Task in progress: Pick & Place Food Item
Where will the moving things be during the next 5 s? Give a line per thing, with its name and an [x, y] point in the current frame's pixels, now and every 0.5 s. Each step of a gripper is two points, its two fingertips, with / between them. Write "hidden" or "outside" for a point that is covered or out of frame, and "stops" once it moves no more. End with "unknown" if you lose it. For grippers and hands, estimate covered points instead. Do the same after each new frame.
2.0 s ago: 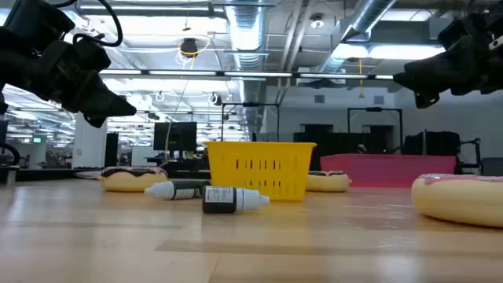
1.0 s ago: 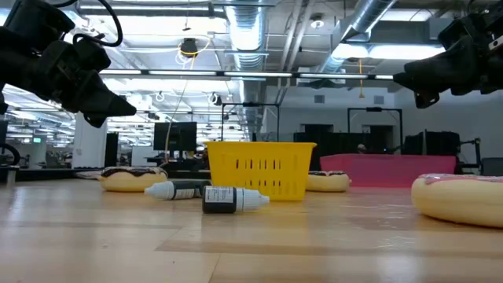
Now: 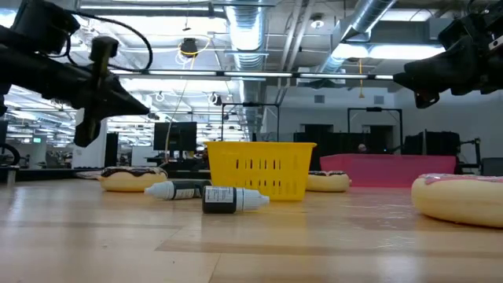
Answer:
robot's left gripper: [149, 116]/[149, 116] [158, 111]/[158, 110] [161, 69]/[161, 69] [150, 42]/[150, 42] [147, 57]/[147, 57] [166, 49]/[167, 44] [158, 61]/[161, 62] [106, 114]/[105, 121] [92, 152]/[99, 164] [109, 169]/[120, 179] [105, 169]/[114, 180]
robot's right gripper: [404, 70]/[394, 79] [404, 70]/[394, 79] [407, 25]/[396, 36] outside outside outside outside outside outside outside outside

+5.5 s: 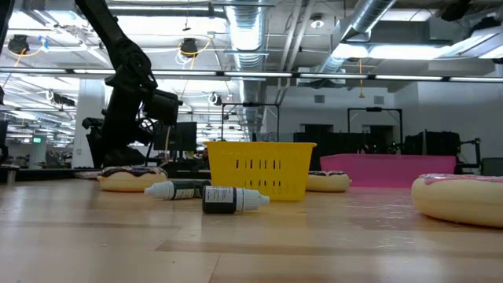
red and clear snack packet: [116, 175] [119, 173] [146, 148] [212, 63] hidden hidden hidden hidden hidden hidden hidden
robot's left gripper: [91, 170]/[99, 181] [94, 175]/[96, 179] [123, 152]/[123, 152] [206, 14]/[206, 14] outside outside outside outside outside outside outside

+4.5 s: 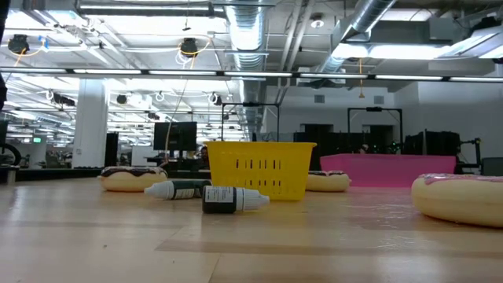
red and clear snack packet: hidden hidden [348, 41] [359, 62] [378, 96] [397, 131] [398, 152] [390, 164] [389, 168] stops
robot's left gripper: outside outside outside [213, 5]/outside [218, 11]/outside [218, 7]/outside outside outside outside outside outside
robot's right gripper: outside outside outside [362, 66]/[362, 67] [380, 112]/[380, 112] [373, 138]/[373, 137] [370, 147]/[371, 146] [359, 149]/[368, 145] [329, 94]/[342, 94] [375, 111]/[385, 108] [397, 148]/[405, 143]

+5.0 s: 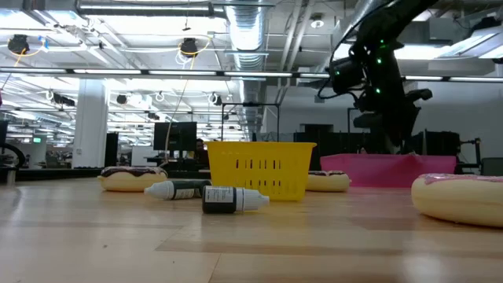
robot's left gripper: outside outside outside [172, 10]/outside [131, 35]/[134, 18] [110, 97]/[124, 92] [141, 136]/[149, 135] [155, 157]/[160, 158] [152, 168]/[156, 170] [151, 179]/[154, 182] [154, 181]/[155, 182]
robot's right gripper: [397, 148]/[405, 143] [407, 162]/[415, 157] [385, 152]/[394, 150] [357, 74]/[364, 82] [352, 8]/[358, 24] outside/[348, 2] outside stops

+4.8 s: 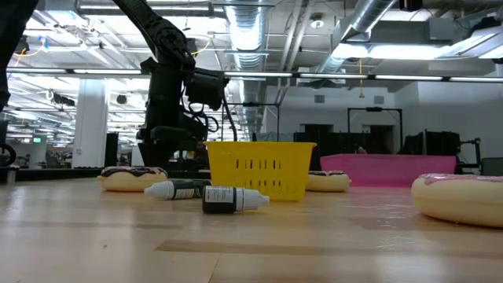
robot's left gripper: [153, 181]/[155, 183] [162, 174]/[163, 174] [237, 99]/[239, 96] [245, 142]/[247, 140] [241, 144]/[246, 141] [244, 124]/[251, 117] [208, 107]/[205, 106] [206, 151]/[198, 156] [221, 157]/[211, 161] [229, 163]/[219, 168] [237, 169]/[227, 174]

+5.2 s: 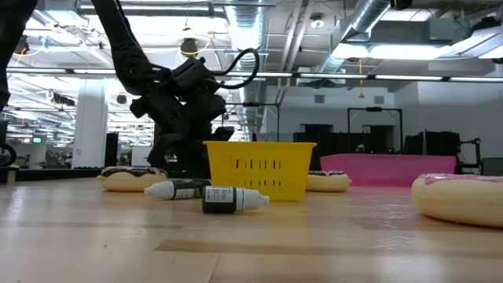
robot's left gripper: [236, 176]/[226, 182] [239, 174]/[229, 179] [238, 175]/[230, 179] [230, 180]/[230, 181] [232, 180]/[228, 182] [238, 168]/[232, 172] [244, 172]/[238, 175] [243, 174]/[237, 177] [250, 167]/[244, 170] [259, 160]/[254, 163] [253, 177]/[248, 180]

